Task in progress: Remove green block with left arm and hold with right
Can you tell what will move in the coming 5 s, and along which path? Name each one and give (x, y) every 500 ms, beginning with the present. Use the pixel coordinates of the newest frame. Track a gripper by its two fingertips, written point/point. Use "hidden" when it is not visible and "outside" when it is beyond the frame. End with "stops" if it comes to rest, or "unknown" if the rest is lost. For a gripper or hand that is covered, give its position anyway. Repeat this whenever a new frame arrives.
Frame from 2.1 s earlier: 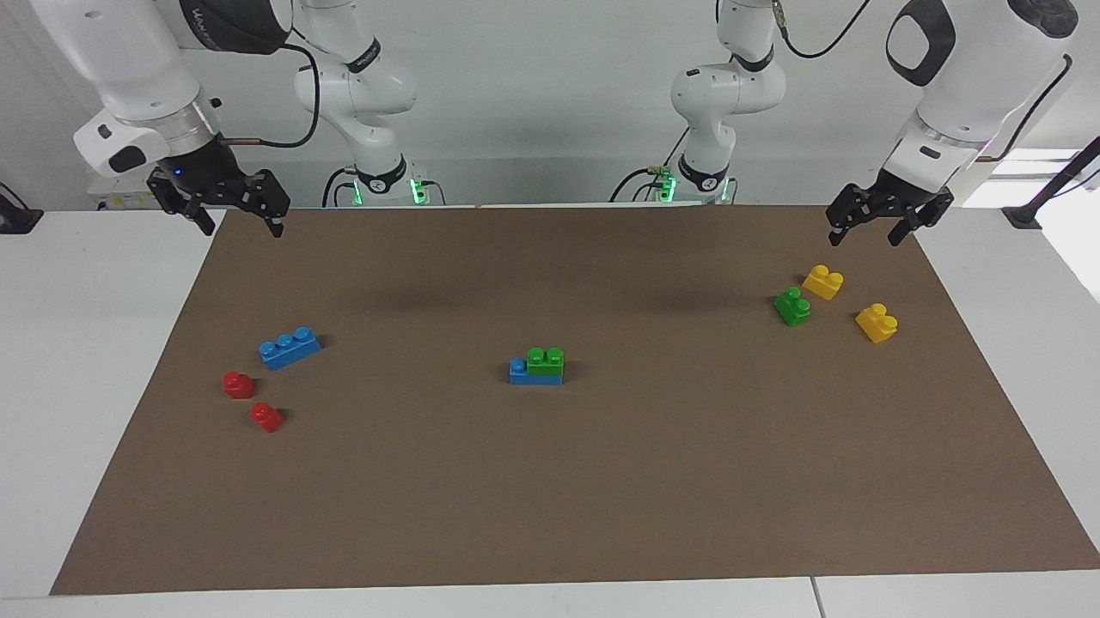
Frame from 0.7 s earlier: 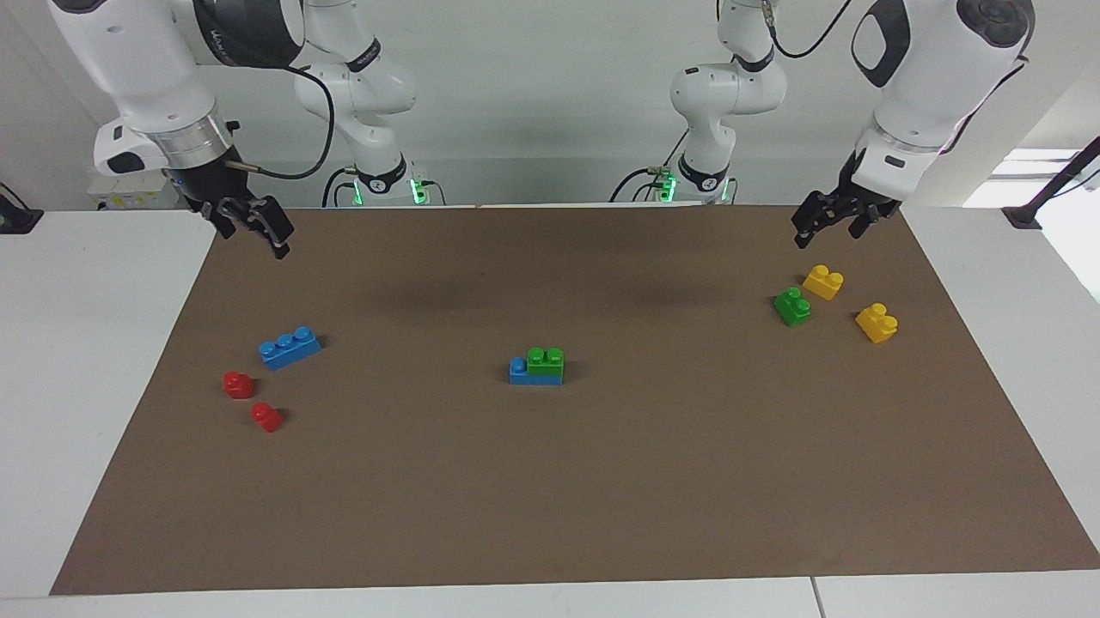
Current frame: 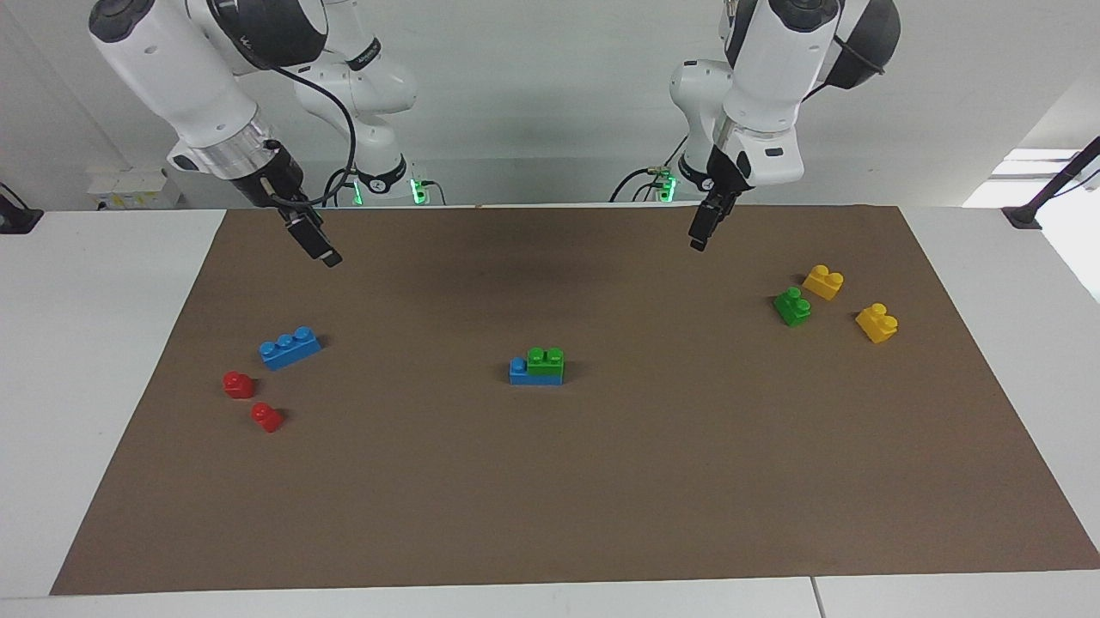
robot's left gripper: (702, 247)/(726, 213) (666, 263)/(666, 226) (611, 303)/(606, 265) (588, 326)/(581, 286) (565, 341)/(559, 300) (565, 362)/(555, 321) (564, 371)/(551, 331) (563, 378)/(549, 339) stops
robot's right gripper: (317, 227)/(335, 262) (378, 248)/(379, 289) (420, 277)/(424, 321) (435, 291)/(440, 335) (463, 321)/(465, 365) (483, 325)/(484, 368) (492, 335)/(493, 377) (503, 344)/(504, 386) (517, 351)/(518, 391) stops

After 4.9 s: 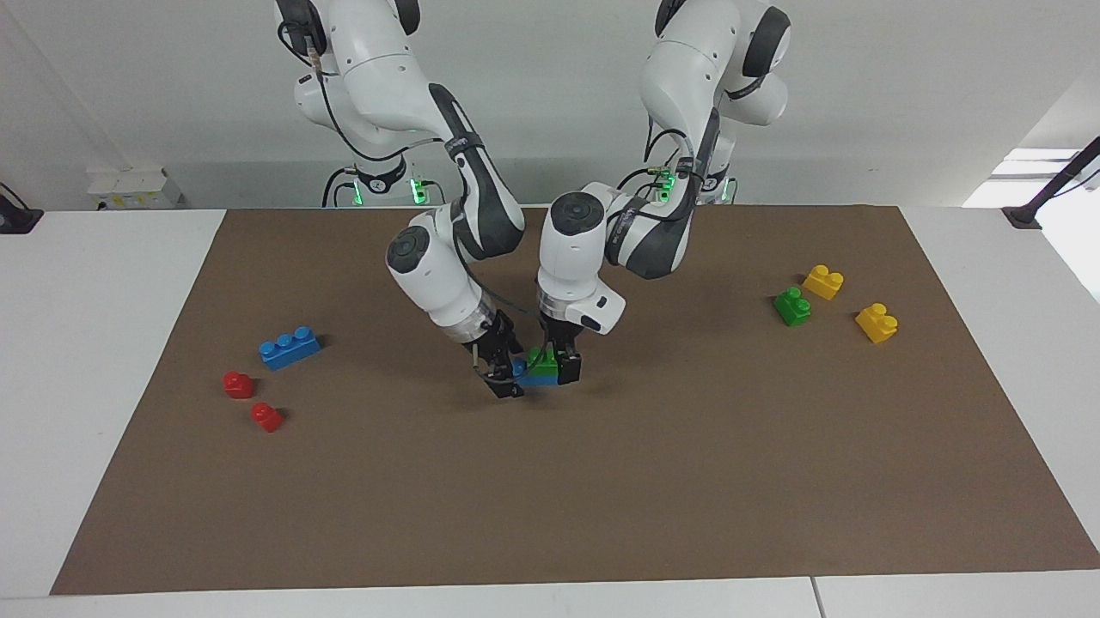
green block: (545, 360) (545, 360) (545, 360) (545, 360) (545, 360) (545, 362) (541, 362) (541, 362) (574, 352) (628, 351) (701, 359)
long blue block: (536, 371) (536, 371) (536, 371) (536, 371) (538, 372) (540, 376) (540, 378) (540, 378) (539, 378) (535, 379) (498, 377)
robot's left gripper: (564, 383)/(551, 344) (564, 383)/(551, 344) (564, 383)/(551, 344) (564, 383)/(551, 344) (564, 383)/(551, 345) (564, 383)/(551, 346) (556, 376)/(552, 361) (556, 375)/(552, 361) (583, 357)/(577, 343) (655, 365)/(648, 350) (730, 376)/(726, 359)
robot's right gripper: (519, 355)/(519, 395) (523, 354)/(524, 393) (522, 357)/(522, 393) (522, 364)/(520, 392) (524, 371)/(523, 387) (524, 372)/(524, 386) (524, 373)/(524, 387) (524, 373)/(524, 387) (524, 374)/(523, 388) (523, 374)/(522, 389) (480, 379)/(479, 394)

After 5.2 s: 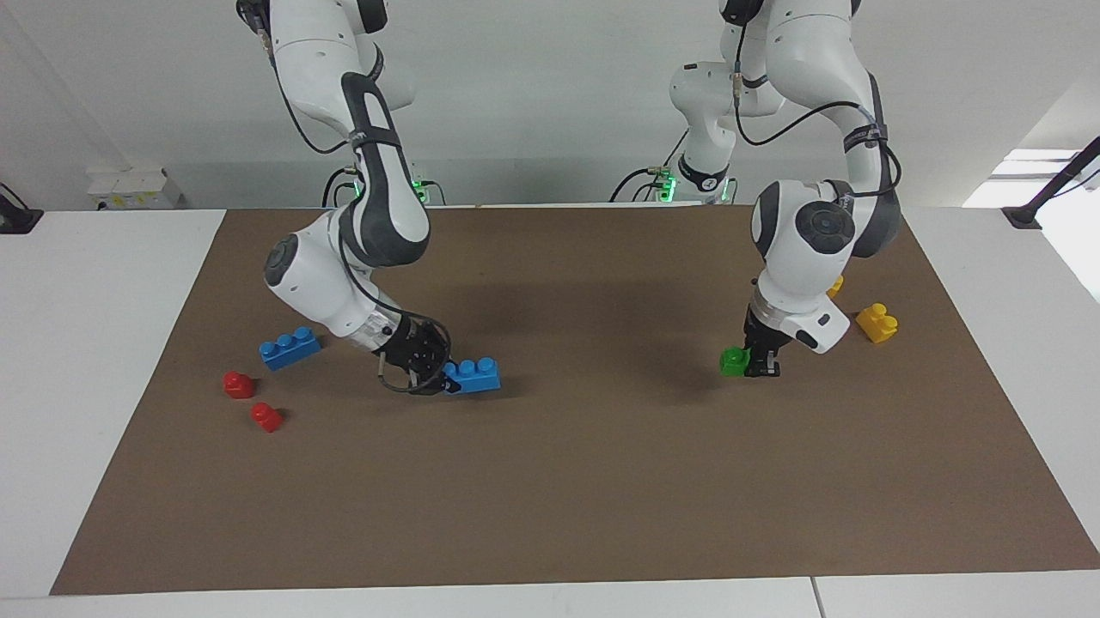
green block: (737, 360) (770, 359) (827, 357) (832, 365) (837, 371) stops
long blue block: (471, 376) (439, 374) (350, 376) (338, 380) (326, 382) stops
robot's left gripper: (754, 375)/(751, 358) (810, 374)/(809, 359) (840, 374)/(842, 360) (845, 384)/(848, 370) (847, 389)/(852, 377) (848, 389)/(854, 377) (851, 388)/(856, 375) (852, 390)/(860, 370) (858, 392)/(871, 360) (869, 378)/(885, 346) (849, 360)/(874, 329)
robot's right gripper: (455, 374)/(455, 389) (394, 373)/(393, 389) (338, 375)/(337, 390) (323, 379)/(322, 394) (315, 380)/(313, 395) (315, 383)/(312, 398) (315, 383)/(313, 398) (313, 382)/(311, 399) (304, 375)/(299, 408) (290, 364)/(286, 396) (271, 325)/(275, 361)

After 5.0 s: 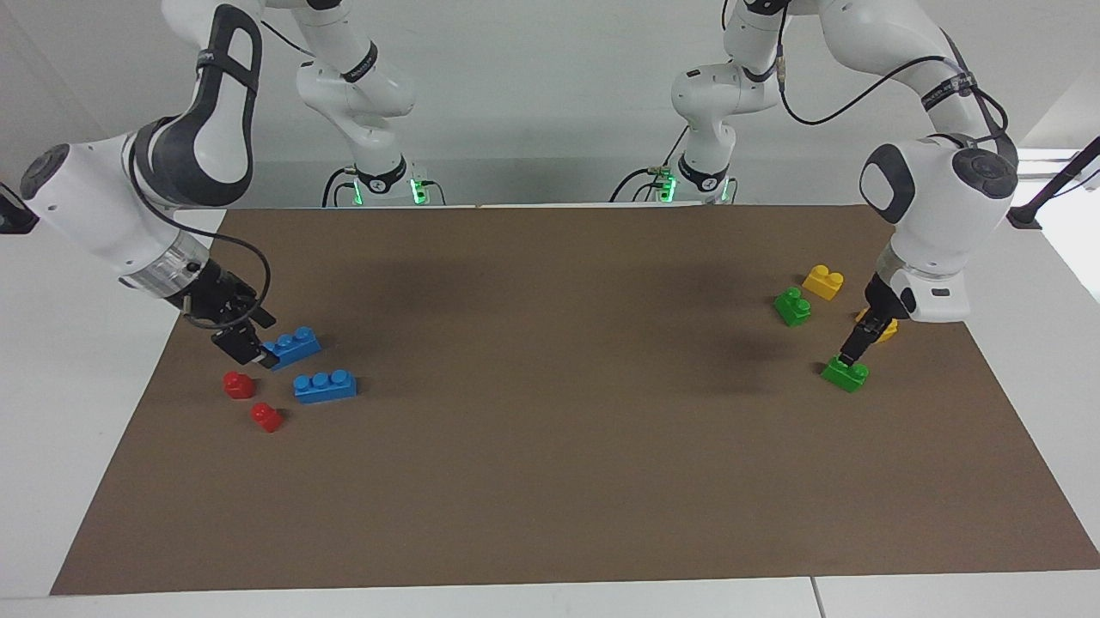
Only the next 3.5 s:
robot's left gripper: (849, 360)/(874, 329) (818, 323)/(859, 300) (822, 281)/(875, 270) (811, 256)/(864, 248) (806, 238)/(857, 232) stops
robot's right gripper: (271, 325)/(275, 361) (245, 288)/(278, 312) (217, 252)/(273, 258) (219, 236)/(280, 236) (199, 239)/(265, 238) stops

